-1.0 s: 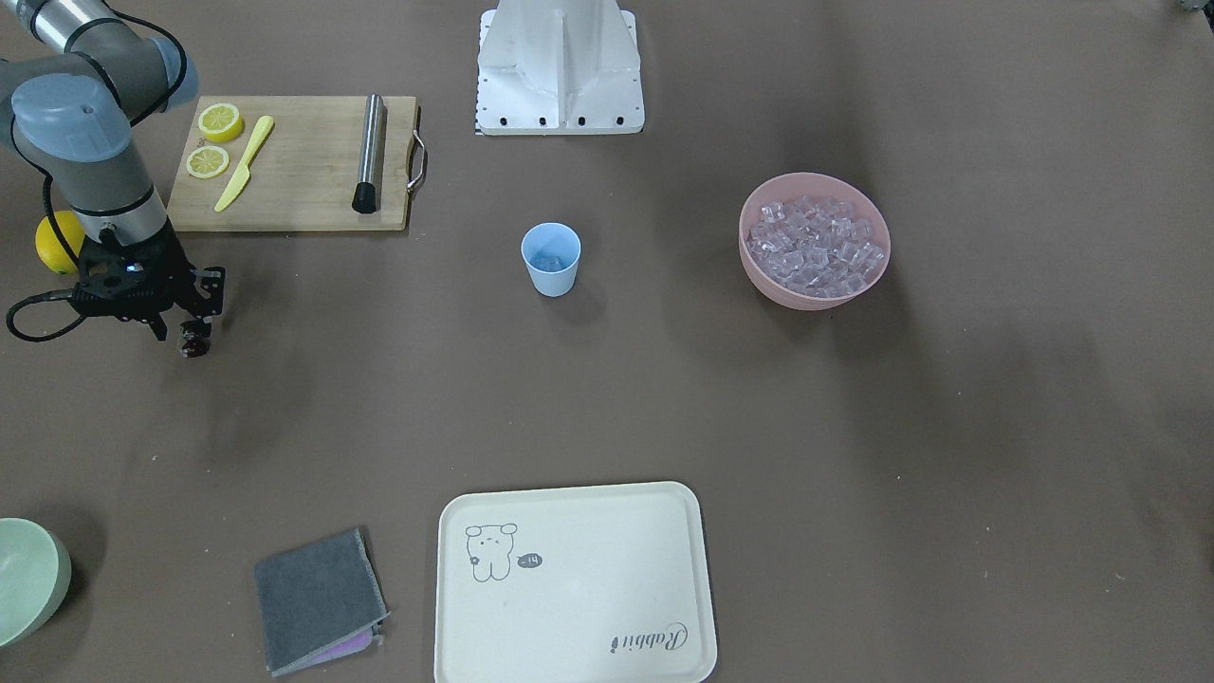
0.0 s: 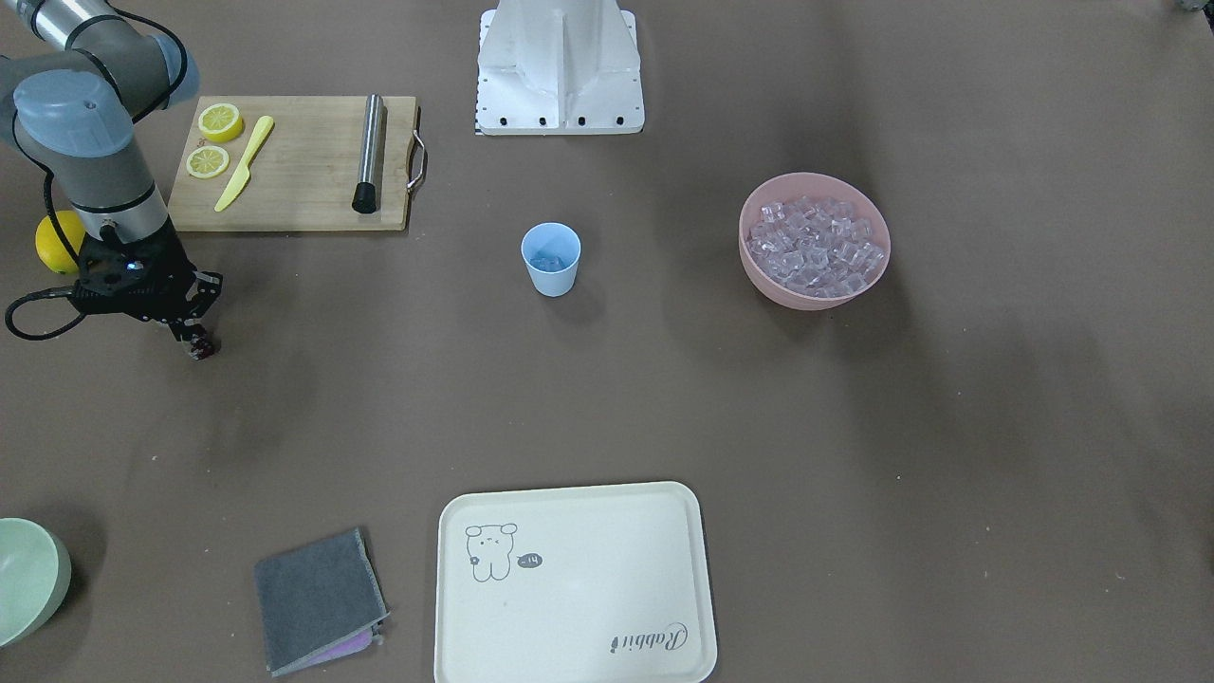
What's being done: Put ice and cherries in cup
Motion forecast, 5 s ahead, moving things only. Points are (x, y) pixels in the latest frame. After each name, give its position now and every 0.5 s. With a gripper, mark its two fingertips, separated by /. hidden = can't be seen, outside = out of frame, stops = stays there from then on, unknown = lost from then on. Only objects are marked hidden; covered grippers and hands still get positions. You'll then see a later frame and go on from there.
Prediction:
dark cherries: (203, 347) (312, 336) (400, 316) (477, 290) (553, 263) (563, 260) stops
robot's right gripper: (187, 337)/(185, 337) (267, 337)/(265, 337) (468, 269)/(467, 269) (558, 217)/(556, 218) (575, 211)/(541, 228) (567, 202)/(503, 229) (483, 245)/(413, 263) (331, 265)/(251, 285) (74, 260)/outside outside outside

